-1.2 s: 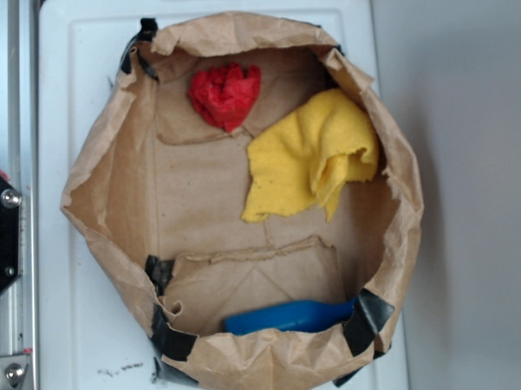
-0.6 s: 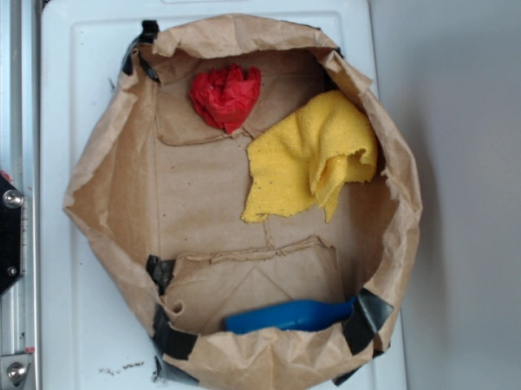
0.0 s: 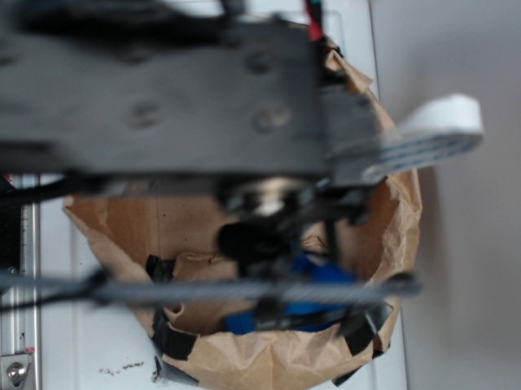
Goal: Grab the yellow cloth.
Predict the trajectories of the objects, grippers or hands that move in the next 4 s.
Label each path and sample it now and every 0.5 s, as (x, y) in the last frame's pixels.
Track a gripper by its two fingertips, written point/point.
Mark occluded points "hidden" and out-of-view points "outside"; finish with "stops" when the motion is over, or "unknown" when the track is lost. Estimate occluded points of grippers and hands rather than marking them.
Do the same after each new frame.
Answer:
yellow cloth: hidden (312, 154) (312, 154) (312, 154) (312, 154) (312, 154) (306, 164) (293, 184) (280, 205)
black robot gripper: (265, 291)/(265, 138) (349, 255)/(351, 126) (351, 255)/(353, 126) (294, 225)/(301, 103) (293, 211)/(301, 99) (301, 215)/(308, 110) (307, 175)/(310, 154) (286, 192)/(290, 172) (266, 209)/(271, 190)

